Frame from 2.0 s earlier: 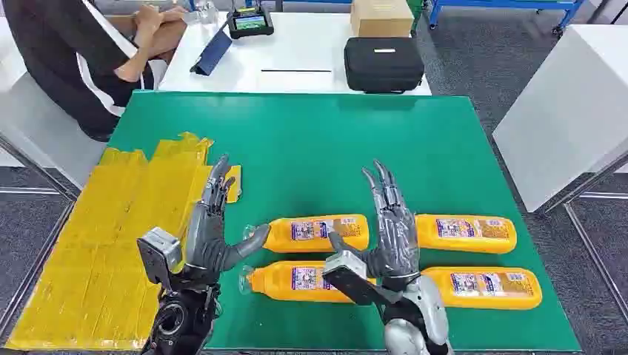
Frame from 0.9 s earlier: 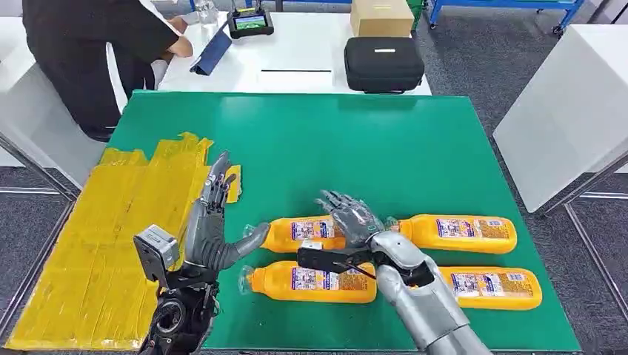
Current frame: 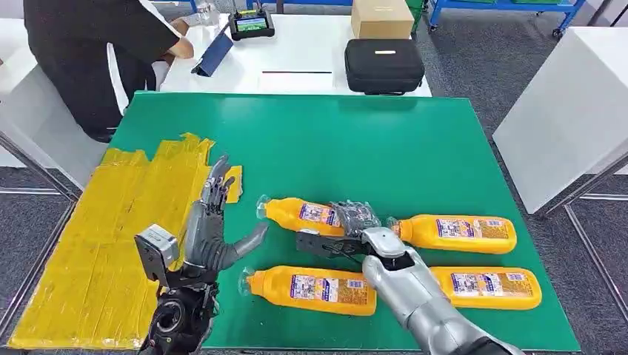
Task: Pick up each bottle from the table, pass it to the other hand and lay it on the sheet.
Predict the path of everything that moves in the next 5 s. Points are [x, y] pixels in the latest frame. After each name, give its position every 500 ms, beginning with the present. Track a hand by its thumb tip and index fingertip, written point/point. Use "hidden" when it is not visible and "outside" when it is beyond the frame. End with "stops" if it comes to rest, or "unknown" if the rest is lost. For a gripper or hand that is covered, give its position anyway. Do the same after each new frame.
orange detergent bottle: [317, 218] [344, 197] [392, 167] [328, 182] [276, 204] [275, 209] [274, 213] [230, 209] [168, 190] [103, 196] [166, 220]
left robot hand: [265, 225]/[226, 156] [271, 232]/[231, 163] [281, 234]/[245, 161] [289, 231]/[253, 160] [292, 228]/[250, 166] [293, 228]/[261, 173] [295, 228]/[273, 179] [254, 207]/[233, 177] [192, 213]/[185, 160] [143, 198]/[113, 157] [196, 228]/[182, 190]
right robot hand: [336, 242]/[332, 204] [350, 234]/[364, 196] [361, 209]/[407, 189] [313, 233]/[349, 199] [278, 258]/[301, 206] [281, 260]/[302, 204] [285, 262]/[304, 201] [296, 250]/[345, 179] [320, 246]/[384, 178] [327, 240]/[390, 175] [321, 243]/[374, 175]
person's left hand: [182, 18]/[192, 21] [181, 17]/[190, 22] [181, 17]/[188, 23] [181, 16]/[189, 22] [182, 15]/[192, 18] [184, 13]/[194, 13] [186, 12]/[196, 8] stops

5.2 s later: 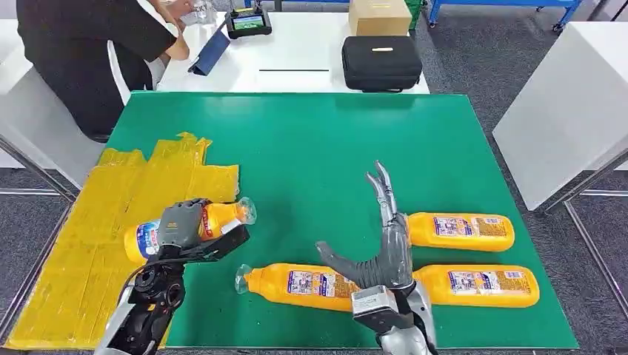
orange detergent bottle: [187, 228] [176, 230] stops
orange detergent bottle: [311, 287] [311, 287] [311, 287] [311, 287] [312, 285] [314, 267] [345, 228] [421, 194] [434, 185] [364, 203] [296, 220]
left robot hand: [214, 238]/[205, 201] [199, 242]/[192, 198] [192, 232]/[182, 188] [194, 215]/[177, 173] [202, 202]/[180, 159] [201, 206]/[187, 157] [221, 218]/[213, 163] [269, 244]/[262, 177] [297, 261]/[289, 185] [302, 262]/[293, 183] [299, 252]/[292, 175]
right robot hand: [319, 244]/[369, 175] [313, 246]/[357, 175] [313, 270]/[328, 207] [318, 299]/[304, 250] [326, 307]/[313, 263] [330, 296]/[324, 246] [348, 261]/[362, 221] [387, 224]/[431, 214] [389, 215]/[443, 210] [337, 239]/[382, 214] [290, 260]/[319, 215]

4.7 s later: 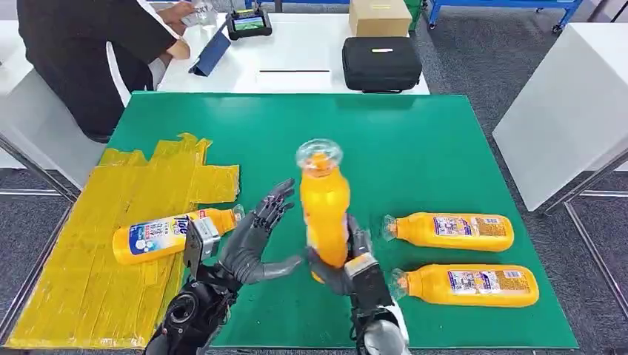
orange detergent bottle: [176, 234] [176, 234] [176, 234] [176, 234] [176, 234] [176, 234] [176, 234] [176, 234] [176, 234] [179, 230] [194, 207]
orange detergent bottle: [326, 213] [277, 225] [274, 222] [258, 217] [224, 209] [190, 200] [174, 196] [179, 195] [192, 177] [196, 171] [199, 171]
left robot hand: [301, 259]/[292, 180] [297, 248]/[292, 171] [294, 244]/[287, 185] [280, 238]/[271, 191] [250, 229]/[241, 182] [219, 221]/[210, 173] [206, 214]/[199, 168] [212, 211]/[200, 163] [238, 210]/[217, 155] [210, 203]/[173, 153] [197, 199]/[170, 148]
right robot hand: [309, 251]/[349, 218] [278, 267]/[298, 214] [275, 264]/[297, 213] [285, 259]/[313, 208] [315, 250]/[354, 197] [344, 240]/[395, 185] [364, 234]/[422, 178] [360, 234]/[414, 177] [371, 238]/[417, 181] [401, 231]/[424, 172] [450, 234]/[461, 178]
person's right hand: outside [147, 11]/[155, 14] outside outside outside outside [135, 13]/[144, 20] [69, 143]/[74, 160] [115, 162]/[104, 187] [139, 207]/[132, 233] [186, 151]/[188, 178]
person's left hand: [185, 17]/[195, 10] [184, 12]/[191, 6] [177, 13]/[186, 15] [173, 14]/[182, 20] [173, 13]/[182, 20] [172, 13]/[182, 20] [175, 14]/[184, 19] stops

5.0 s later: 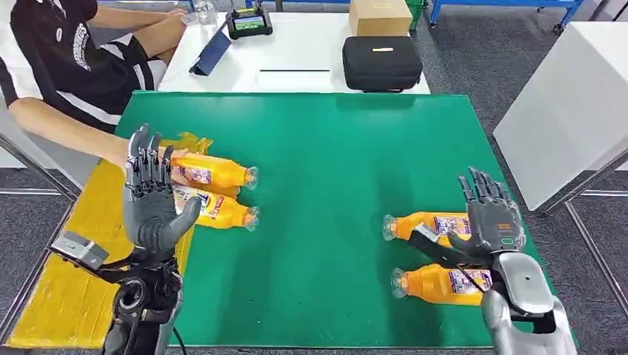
orange detergent bottle: [194, 207] [199, 168] [214, 130] [215, 87] [209, 83] [198, 90] [196, 96] [204, 98] [207, 98] stops
orange detergent bottle: [199, 171] [194, 138] [203, 103] [201, 62] [188, 60] [185, 63] stops
orange detergent bottle: [455, 232] [455, 232] [451, 223] [448, 214] [447, 212] [446, 211] [445, 211] [442, 213] [440, 213] [439, 213] [423, 194]
left robot hand: [197, 199]/[170, 148] [198, 196]/[176, 145] [201, 196]/[181, 150] [204, 195]/[185, 155] [207, 194]/[188, 156] [208, 194]/[189, 158] [208, 194]/[190, 157] [209, 193]/[190, 157] [209, 193]/[190, 157] [209, 192]/[190, 157] [226, 205]/[200, 155]
right robot hand: [450, 234]/[461, 178] [456, 235]/[467, 181] [459, 235]/[467, 191] [461, 233]/[465, 194] [462, 230]/[463, 195] [462, 229]/[462, 197] [461, 230]/[460, 197] [457, 232]/[456, 200] [455, 233]/[455, 203] [454, 233]/[454, 205] [424, 222]/[441, 192]
person's right hand: [186, 151]/[188, 178] [190, 124]/[192, 145] [197, 92]/[205, 113] [199, 79]/[206, 92] [191, 78]/[196, 91] [183, 82]/[184, 100] [181, 88]/[195, 114] [192, 103]/[211, 121] [173, 92]/[184, 102] [140, 57]/[144, 65] outside
person's left hand: [178, 11]/[186, 15] [177, 12]/[185, 16] [178, 13]/[187, 18] [179, 15]/[188, 20] [169, 18]/[179, 24] [166, 21]/[176, 26] [174, 22]/[184, 26] [182, 22]/[192, 27] [185, 17]/[195, 23] [186, 9]/[196, 17] [185, 6]/[195, 12]

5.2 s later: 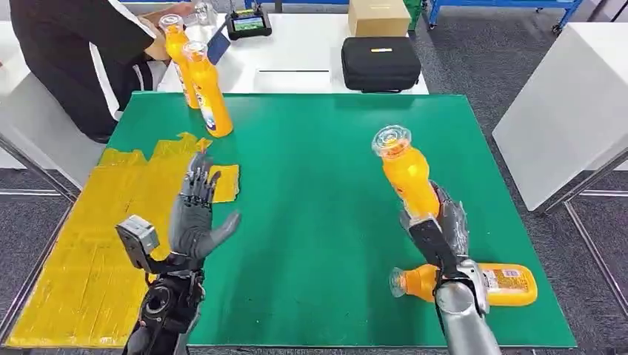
orange detergent bottle: [412, 181] [360, 165] [322, 185] [284, 205] [267, 214] [262, 215] [238, 207] [201, 194] [178, 188] [178, 191] [198, 209]
left robot hand: [237, 214]/[207, 153] [278, 221]/[255, 146] [279, 225]/[258, 149] [280, 229]/[262, 152] [280, 230]/[263, 157] [277, 229]/[263, 174] [260, 221]/[249, 176] [234, 209]/[227, 164] [218, 206]/[215, 163] [218, 218]/[221, 178] [222, 232]/[233, 196]
right robot hand: [404, 215]/[432, 183] [348, 201]/[385, 172] [317, 222]/[346, 187] [286, 243]/[307, 202] [275, 252]/[288, 206] [275, 250]/[282, 204] [284, 246]/[299, 194] [302, 240]/[332, 178] [315, 237]/[355, 169] [322, 238]/[363, 171] [326, 239]/[367, 174]

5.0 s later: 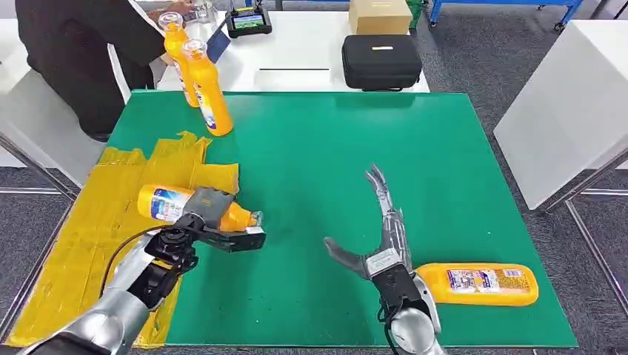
orange detergent bottle: [185, 62] [185, 62] [185, 62] [185, 62] [185, 62] [185, 62] [184, 63] [180, 67] [176, 72] [178, 68] [179, 64]
orange detergent bottle: [198, 209] [217, 192] [213, 202] [216, 194] [216, 195] [215, 196] [214, 197] stops
orange detergent bottle: [471, 285] [471, 285] [471, 285] [471, 285] [472, 282] [473, 279] [471, 275] [459, 264] [446, 254] [406, 236] [379, 195]
left robot hand: [222, 232]/[233, 196] [227, 206]/[226, 158] [209, 186]/[195, 123] [211, 175]/[203, 120] [226, 189]/[207, 130] [242, 202]/[212, 140] [254, 212]/[215, 148] [255, 209]/[215, 148] [256, 207]/[216, 148] [262, 213]/[223, 150] [285, 222]/[252, 151]
right robot hand: [326, 239]/[367, 174] [326, 247]/[365, 179] [340, 264]/[370, 198] [385, 313]/[381, 249] [428, 309]/[427, 252] [471, 305]/[473, 256] [502, 299]/[507, 257] [488, 285]/[494, 248] [474, 271]/[480, 238] [427, 259]/[439, 228] [377, 230]/[409, 200]
person's left hand: [184, 5]/[194, 10] [184, 4]/[194, 9] [183, 6]/[194, 11] [183, 5]/[193, 10] [183, 5]/[194, 11] [183, 6]/[194, 11] [183, 7]/[194, 13] [180, 12]/[190, 18] [177, 18]/[187, 23] [178, 14]/[188, 20] [178, 6]/[188, 12]

